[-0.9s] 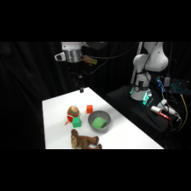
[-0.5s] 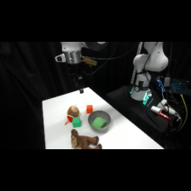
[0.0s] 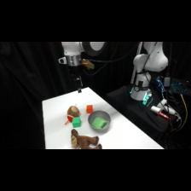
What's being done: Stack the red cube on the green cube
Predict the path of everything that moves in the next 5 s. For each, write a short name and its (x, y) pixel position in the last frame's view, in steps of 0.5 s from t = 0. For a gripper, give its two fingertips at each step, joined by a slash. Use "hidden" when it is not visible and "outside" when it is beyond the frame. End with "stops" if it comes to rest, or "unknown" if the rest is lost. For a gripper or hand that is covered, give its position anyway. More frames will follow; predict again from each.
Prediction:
red cube: (90, 109) (90, 109) (90, 109) (90, 109) (90, 109) (89, 109) (89, 109) (89, 109) (86, 106) (83, 102) (77, 103)
gripper: (78, 86)/(80, 92) (81, 89)/(82, 95) (86, 94)/(86, 100) (88, 98)/(88, 104) (90, 102)/(89, 108) (91, 105)/(91, 112) (92, 108)/(92, 112) (91, 108)/(91, 112) (88, 104)/(88, 108) (86, 100)/(87, 104) (81, 100)/(81, 104)

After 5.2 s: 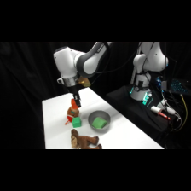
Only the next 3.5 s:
red cube: (75, 104) (73, 110) (72, 114) (73, 116) (74, 117) stops
gripper: (79, 102)/(80, 106) (76, 107)/(77, 112) (75, 111)/(76, 116) (76, 114)/(78, 119) (76, 114)/(78, 121) (75, 113)/(77, 122) (72, 109)/(74, 118) (69, 100)/(71, 109)

